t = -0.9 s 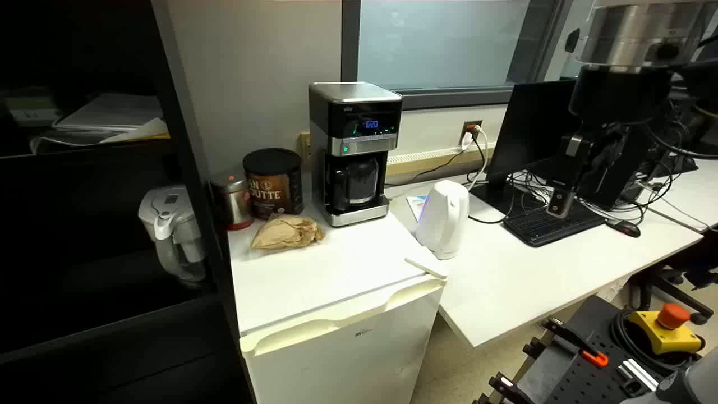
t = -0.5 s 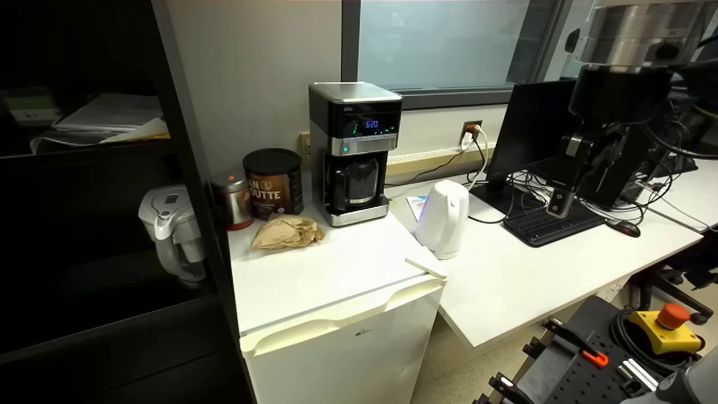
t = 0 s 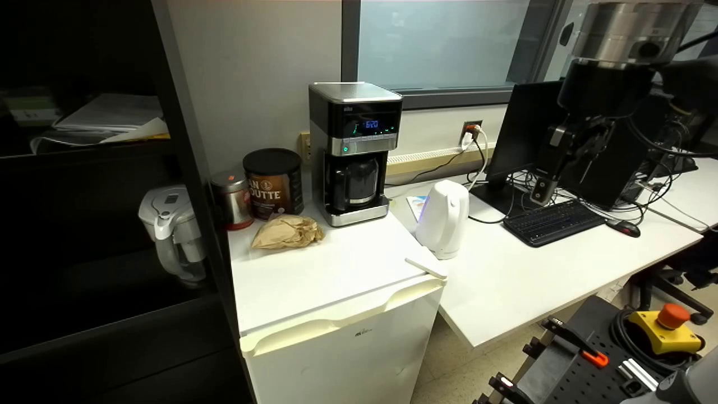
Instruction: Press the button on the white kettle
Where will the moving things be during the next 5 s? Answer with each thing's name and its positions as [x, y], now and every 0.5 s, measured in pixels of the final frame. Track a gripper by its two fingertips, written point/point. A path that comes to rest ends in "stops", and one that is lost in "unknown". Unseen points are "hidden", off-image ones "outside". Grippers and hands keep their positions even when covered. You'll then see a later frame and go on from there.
gripper: [570, 180]/[538, 199] [546, 183]/[513, 197] [518, 187]/[496, 195] [485, 190]/[480, 191] [472, 196]/[471, 196] [469, 197]/[467, 197] [463, 197]/[461, 197] [457, 197]/[455, 198] stops

